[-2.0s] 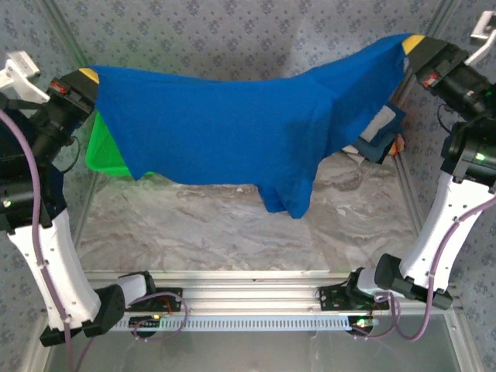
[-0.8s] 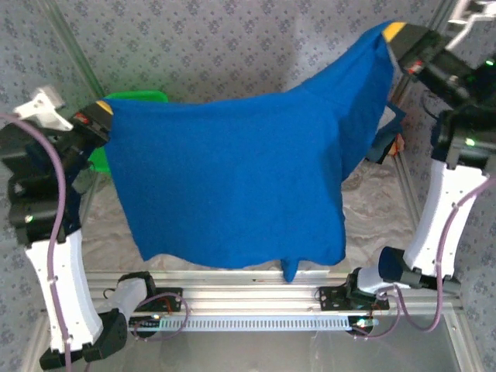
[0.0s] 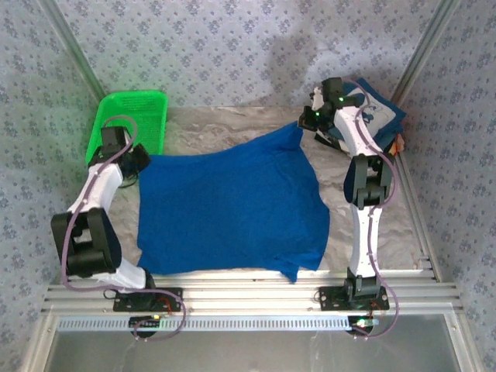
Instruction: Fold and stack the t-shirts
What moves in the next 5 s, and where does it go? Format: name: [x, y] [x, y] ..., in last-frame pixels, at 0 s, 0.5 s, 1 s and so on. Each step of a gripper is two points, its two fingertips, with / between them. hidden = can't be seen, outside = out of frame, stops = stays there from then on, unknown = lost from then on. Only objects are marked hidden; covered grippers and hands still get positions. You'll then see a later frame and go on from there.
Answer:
blue t-shirt: [234, 208] [235, 206] [234, 211] [233, 219] [234, 221] stops
robot's left gripper: [145, 160]/[145, 160] [145, 153]/[145, 153] [141, 167]/[141, 167] [138, 180]/[138, 180] [145, 204]/[145, 204] [143, 212]/[143, 212] [139, 211]/[139, 211] [137, 211]/[137, 211] [130, 218]/[139, 206] [148, 182]/[160, 171] [170, 192]/[180, 184]
robot's right gripper: [300, 125]/[301, 125] [296, 123]/[296, 123] [299, 137]/[300, 137] [306, 167]/[306, 167] [309, 183]/[309, 183] [309, 186]/[310, 186] [305, 191]/[306, 191] [307, 201]/[308, 201] [303, 211]/[310, 212] [300, 176]/[316, 179] [292, 172]/[304, 176]

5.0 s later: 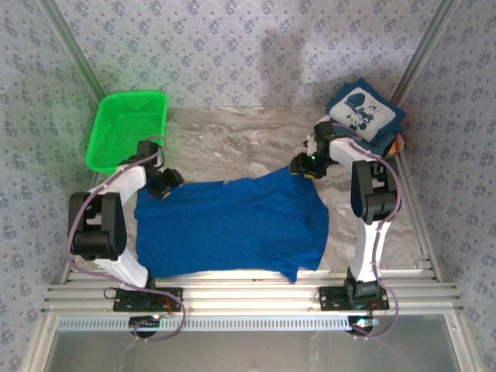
robot's left gripper: [170, 192]/[180, 184] [168, 191]/[178, 185] [176, 180]/[189, 173] [184, 146]/[198, 138] [165, 139]/[186, 131] [151, 149]/[175, 142] [147, 151]/[173, 144] [142, 156]/[169, 148] [143, 162]/[169, 154] [146, 168]/[172, 160] [155, 175]/[181, 166]
robot's right gripper: [292, 172]/[305, 176] [302, 173]/[302, 173] [311, 164]/[320, 168] [286, 169]/[297, 172] [281, 186]/[291, 188] [281, 178]/[291, 179] [281, 180]/[285, 180] [281, 181]/[281, 181] [274, 193]/[274, 193] [262, 206]/[263, 206] [258, 202]/[266, 202]

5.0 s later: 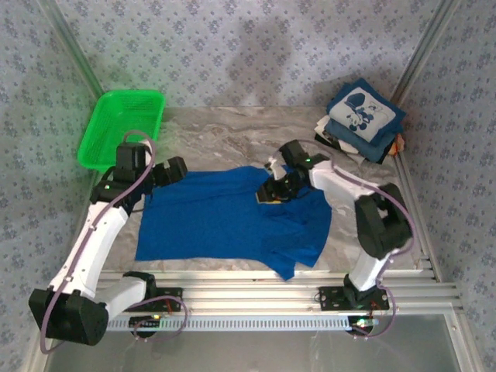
blue t-shirt: [236, 215] [236, 215] [238, 215] [239, 212] [239, 211] [239, 211] [240, 209] [241, 198] [241, 187] stops
robot's left gripper: [155, 175]/[181, 166] [206, 176]/[228, 171] [253, 182]/[270, 178] [242, 187]/[258, 182] [235, 168]/[255, 162] [176, 171]/[195, 160] [171, 195]/[187, 187] [172, 176]/[188, 169] [178, 157]/[197, 147] [177, 137]/[197, 124] [158, 199]/[179, 183]
robot's right gripper: [259, 201]/[267, 202] [286, 208]/[295, 210] [302, 219]/[311, 222] [316, 217]/[326, 220] [307, 190]/[319, 193] [297, 169]/[310, 173] [294, 170]/[306, 174] [304, 166]/[316, 170] [299, 137]/[313, 143] [303, 164]/[319, 173] [309, 218]/[318, 229]

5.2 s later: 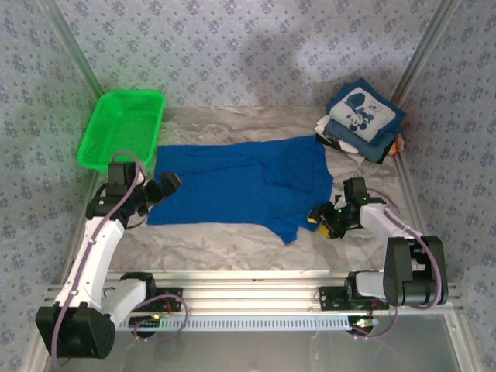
robot's left gripper: [155, 200]/[176, 183] [149, 204]/[171, 187] [147, 204]/[169, 187] [146, 203]/[168, 187] [148, 204]/[170, 188] [172, 198]/[196, 191] [178, 194]/[205, 190] [176, 197]/[202, 193] [176, 199]/[202, 195] [174, 204]/[200, 200] [172, 205]/[198, 200]
robot's right gripper: [309, 220]/[318, 230] [307, 209]/[312, 215] [312, 204]/[312, 204] [313, 190]/[314, 191] [310, 177]/[316, 186] [307, 202]/[317, 209] [303, 208]/[306, 210] [301, 209]/[301, 209] [289, 197]/[290, 197] [278, 198]/[285, 200] [299, 195]/[307, 199]

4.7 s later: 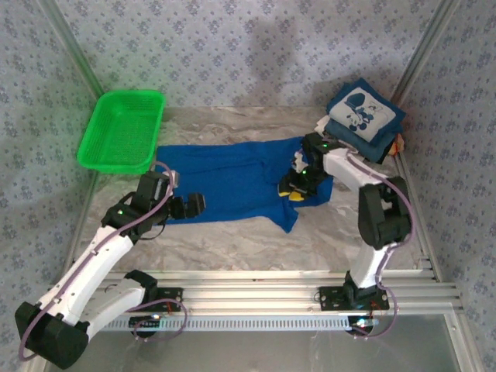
robot's left gripper: [172, 206]/[199, 202] [169, 204]/[196, 199] [164, 205]/[191, 199] [160, 206]/[187, 199] [155, 211]/[182, 202] [141, 222]/[166, 206] [138, 234]/[156, 217] [144, 229]/[155, 216] [146, 228]/[152, 220] [146, 228]/[150, 222] [154, 216]/[154, 216]
robot's right gripper: [281, 194]/[290, 198] [298, 200]/[303, 203] [290, 201]/[296, 203] [288, 202]/[295, 203] [293, 200]/[294, 201] [306, 204]/[307, 204] [318, 215]/[319, 215] [326, 217]/[326, 218] stops

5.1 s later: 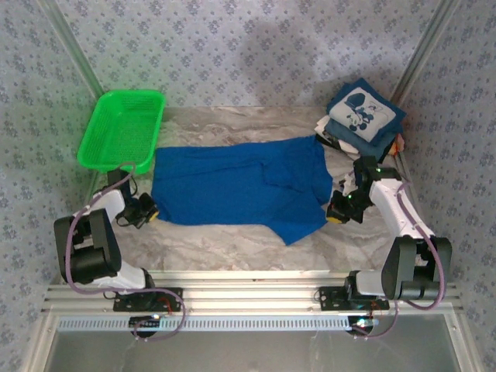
blue t-shirt: [244, 186] [247, 188] [246, 190] [246, 182] [246, 176] [245, 175] [244, 174] stops
robot's left gripper: [155, 214]/[155, 214] [150, 218]/[150, 218] [152, 222]/[152, 222] [149, 193]/[149, 193] [151, 182]/[151, 182] [151, 185]/[151, 185] [149, 188]/[149, 188] [150, 189]/[150, 189] [149, 182]/[149, 182] [150, 181]/[150, 181] [149, 177]/[149, 177]
robot's right gripper: [328, 219]/[328, 219] [338, 223]/[338, 223] [330, 236]/[330, 236] [330, 197]/[330, 197] [327, 172]/[328, 172] [324, 163]/[325, 163] [321, 155]/[321, 155] [315, 149]/[316, 149] [316, 144]/[316, 144] stops

